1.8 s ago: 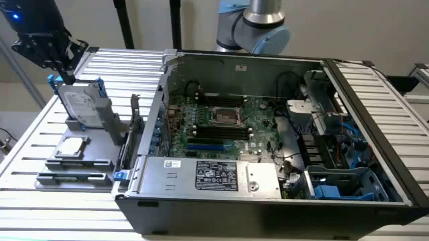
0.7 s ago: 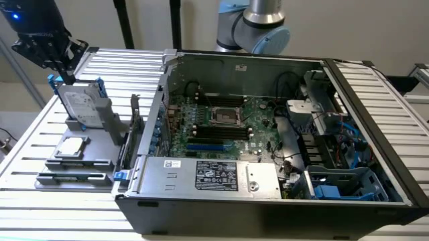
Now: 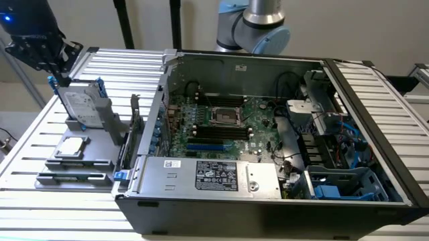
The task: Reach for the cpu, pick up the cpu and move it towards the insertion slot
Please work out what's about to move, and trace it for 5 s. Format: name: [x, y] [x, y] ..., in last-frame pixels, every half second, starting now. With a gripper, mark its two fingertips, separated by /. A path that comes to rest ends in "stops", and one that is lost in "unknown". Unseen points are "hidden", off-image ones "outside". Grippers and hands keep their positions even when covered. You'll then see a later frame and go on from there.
gripper: [66, 85]/[65, 85] [60, 91]/[60, 91] [55, 96]/[55, 96] [50, 99]/[50, 99] [44, 101]/[43, 101] [44, 101]/[43, 101] [50, 101]/[37, 101] [55, 102]/[34, 101] [60, 104]/[33, 104] [62, 108]/[36, 107] [65, 111]/[39, 110]

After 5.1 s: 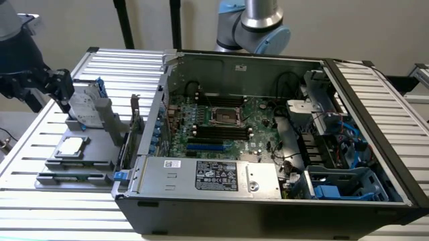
gripper: [66, 111]/[40, 111] [68, 114]/[42, 114] [69, 118]/[44, 117] [70, 122]/[45, 121] [71, 125]/[46, 125] [72, 128]/[48, 128] [74, 131]/[50, 131] [75, 134]/[51, 133] [77, 136]/[53, 136] [78, 139]/[55, 139] [79, 142]/[56, 141]

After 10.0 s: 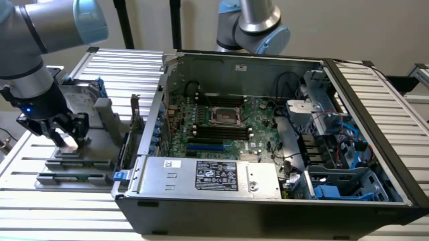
silver square CPU: [70, 145] [66, 139] [63, 133] [60, 127] [59, 120] [59, 113] [63, 105] [70, 99] [79, 94] [89, 90] [99, 86]
gripper: [80, 145]/[61, 144] [77, 140]/[58, 139] [74, 134]/[54, 133] [72, 127]/[52, 127] [71, 120]/[50, 120] [73, 113]/[51, 113] [76, 106]/[54, 105] [82, 97]/[59, 96] [91, 90]/[66, 90] [101, 87]/[76, 86] [112, 85]/[87, 84]

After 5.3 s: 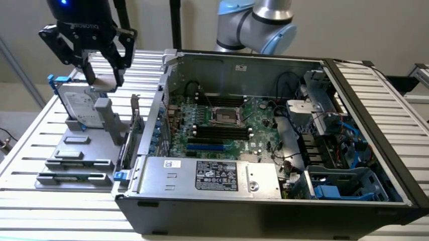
silver square CPU: [105, 83] [117, 83] [130, 82] [142, 82] [155, 82] [168, 82] [180, 82] [190, 80] [199, 77] [208, 74] [215, 71]
gripper: [119, 84]/[94, 83] [131, 84]/[107, 83] [144, 84]/[119, 83] [156, 84]/[132, 83] [168, 83]/[144, 82] [181, 84]/[156, 83] [193, 84]/[169, 83] [205, 84]/[181, 83] [214, 80]/[190, 79] [220, 76]/[197, 75] [226, 73]/[203, 71]

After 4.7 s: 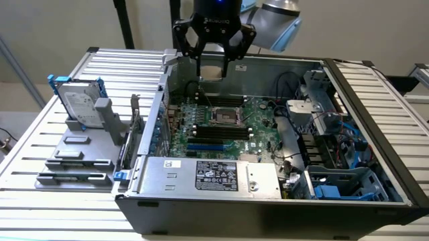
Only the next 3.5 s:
silver square CPU: [211, 73] [217, 70] [222, 67] [227, 65] [229, 64] stops
gripper: [222, 75]/[200, 74] [228, 71]/[206, 70] [234, 69]/[213, 68] [238, 67]/[217, 66] [239, 66]/[218, 65] stops

